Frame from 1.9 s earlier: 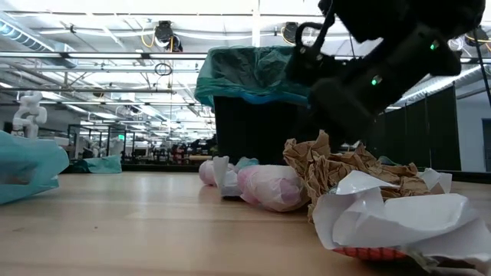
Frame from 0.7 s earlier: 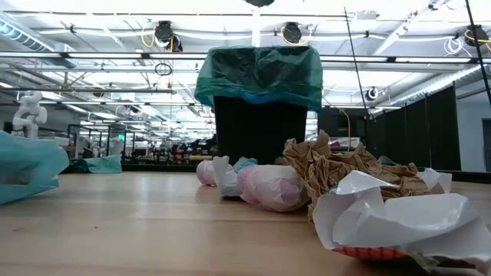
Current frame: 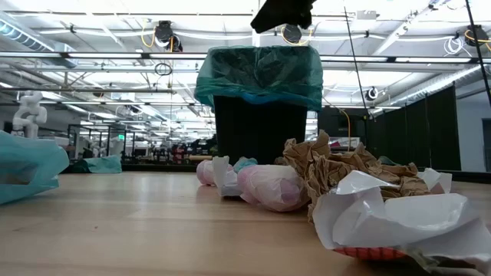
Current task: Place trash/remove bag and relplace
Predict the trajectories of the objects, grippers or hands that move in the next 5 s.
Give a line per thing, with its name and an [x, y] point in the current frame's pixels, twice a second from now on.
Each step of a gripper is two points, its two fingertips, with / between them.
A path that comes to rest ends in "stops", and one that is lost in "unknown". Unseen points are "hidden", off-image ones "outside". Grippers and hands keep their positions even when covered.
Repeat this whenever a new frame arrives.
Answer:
white wrapper with black stripe: [231, 179] [231, 179] [231, 178] [244, 127] [258, 39] [259, 2] hidden hidden hidden hidden hidden
robot's left gripper: outside [207, 114]/[187, 118] [224, 167]/[209, 177] [220, 142]/[220, 142] outside [250, 25]/[250, 25] [251, 51]/[251, 50] [242, 49]/[241, 46] [242, 38]/[243, 39] [243, 29]/[243, 31] [242, 30]/[242, 32]
robot's right gripper: [253, 25]/[257, 31] outside/[272, 7] outside/[313, 8] [332, 26]/[334, 34] [340, 32]/[342, 43] [345, 18]/[346, 31] [345, 25]/[346, 36] [346, 30]/[346, 40] [341, 67]/[343, 74] [335, 62]/[337, 70] [335, 6]/[336, 7]

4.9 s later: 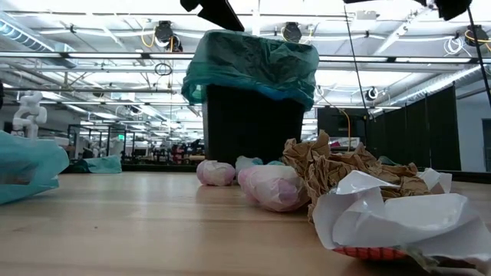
black trash bin with green liner: [252, 104] [252, 104] [253, 103] [253, 102] [253, 101] [247, 97] [244, 105] [241, 108] stops
small pink wad: [216, 173] [216, 173] [216, 173] [216, 173] [216, 173] [203, 174] [199, 175] [200, 175] [201, 175] [205, 174] [209, 174]
pale blue and white wad: [250, 169] [250, 169] [250, 169] [250, 169] [250, 169] [257, 168] [264, 168] stops
crushed white and red paper container: [428, 184] [428, 184] [428, 184] [428, 184] [428, 184] [456, 189] [478, 192] stops
crumpled brown paper: [354, 177] [354, 177] [354, 177] [354, 177] [354, 177] [359, 180] [367, 183] stops
robot's left gripper: [242, 30]/[242, 32] [243, 30]/[243, 32] [241, 34]/[241, 36] [240, 37]/[240, 39] [237, 21]/[233, 19] [231, 35]/[228, 37] [222, 16]/[220, 19] [184, 25]/[173, 23] [195, 100]/[186, 98] [199, 173]/[187, 174] [214, 147]/[205, 153]
robot's right gripper: outside/[342, 0] outside outside outside outside [263, 16]/[263, 16] [250, 65]/[250, 65] [242, 56]/[242, 56] [273, 14]/[274, 40] [277, 21]/[279, 50] [278, 18]/[280, 48]

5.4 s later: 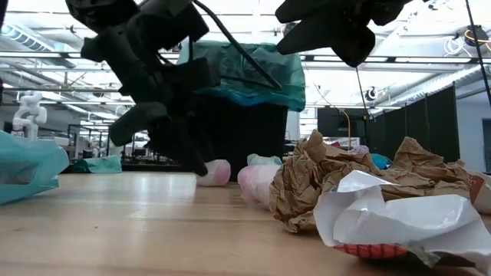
small pink wad: [212, 173] [223, 101] [235, 29] hidden hidden hidden hidden hidden hidden hidden hidden
blue and lilac wad: [369, 160] [369, 160] [369, 160] [369, 160] [369, 160] [369, 160] [358, 154] [328, 126] hidden [250, 27] hidden
robot's left gripper: [214, 169]/[205, 177] [225, 175]/[222, 177] [241, 33]/[241, 33] [233, 26]/[233, 26] [232, 44]/[233, 45] outside outside outside [167, 7]/outside [171, 1]/outside [192, 22]/[179, 10]
robot's right gripper: [278, 19]/[279, 49] [278, 19]/[280, 50] [308, 48]/[306, 74] [328, 78]/[326, 97] [348, 118]/[351, 123] [366, 161]/[371, 162] [344, 168]/[350, 171] [308, 74]/[309, 74] outside [250, 13]/[256, 21] [252, 8]/[257, 21]

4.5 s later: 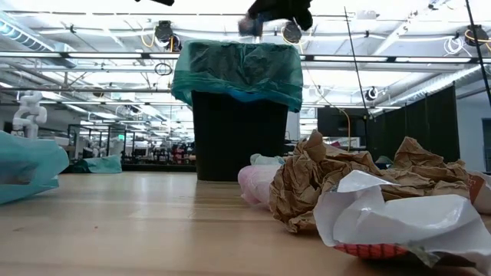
pale blue and white wad: [267, 168] [267, 168] [267, 168] [267, 168] [272, 168] [281, 168] [285, 157] [279, 117] [262, 63] [248, 49] [240, 57]
robot's left gripper: [171, 1]/outside [192, 22]/[179, 10] [224, 63]/[213, 59] [244, 65]/[232, 61] [264, 151]/[252, 159] [280, 154]/[275, 162] [285, 176]/[284, 180] [295, 42]/[295, 41] [259, 31]/[259, 31] [246, 43]/[248, 47] [244, 53]/[244, 56]
robot's right gripper: [250, 13]/[256, 21] [252, 8]/[257, 21] outside outside outside outside outside/[383, 10] [414, 65]/[408, 81] [413, 72]/[406, 89] [418, 85]/[409, 102] [425, 103]/[416, 116]

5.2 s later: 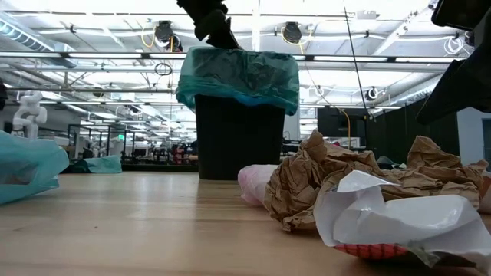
pale blue and white wad: [237, 59] hidden hidden [232, 54] [230, 37] [232, 37] hidden hidden hidden hidden hidden
small black and white scrap: [402, 169] [402, 169] [402, 169] [401, 165] [390, 130] [387, 126] [361, 92] [330, 43] [301, 1] [288, 2] [275, 7]
robot's left gripper: [241, 53]/[241, 56] [234, 62]/[234, 63] [232, 56]/[231, 56] [231, 51]/[230, 52] [231, 35]/[231, 36] [233, 34]/[234, 29] [230, 40]/[232, 36] [217, 41]/[216, 36] outside outside [214, 24]/[192, 5]
robot's right gripper: [427, 110]/[418, 122] [422, 155]/[414, 161] [406, 188]/[400, 189] [395, 189]/[395, 189] [378, 140]/[378, 140] [374, 135]/[374, 135] [372, 132]/[372, 132] [308, 35]/[308, 35] outside outside [264, 5]/[264, 5]

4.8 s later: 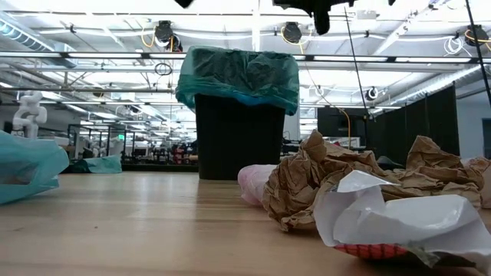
large pink wad: [269, 186] [269, 186] [269, 186] [269, 186] [269, 186] hidden [296, 66] [245, 0] hidden hidden hidden
small black and white scrap: [284, 2] [263, 14] [250, 21] hidden hidden hidden hidden hidden hidden hidden hidden
robot's left gripper: outside [219, 57]/[197, 42] [223, 56]/[201, 41] [253, 57]/[231, 42] [277, 169]/[255, 173] [282, 184]/[281, 184] [276, 58]/[276, 58] outside [226, 47]/[226, 47] [220, 42]/[220, 41] outside
robot's right gripper: [275, 1]/[275, 1] [244, 24]/[244, 24] [240, 17]/[245, 29] [247, 10]/[253, 26] outside outside/[307, 6] [345, 1]/[346, 22] [377, 3]/[374, 31] [392, 31]/[388, 57] [416, 34]/[406, 66] outside/[483, 136]

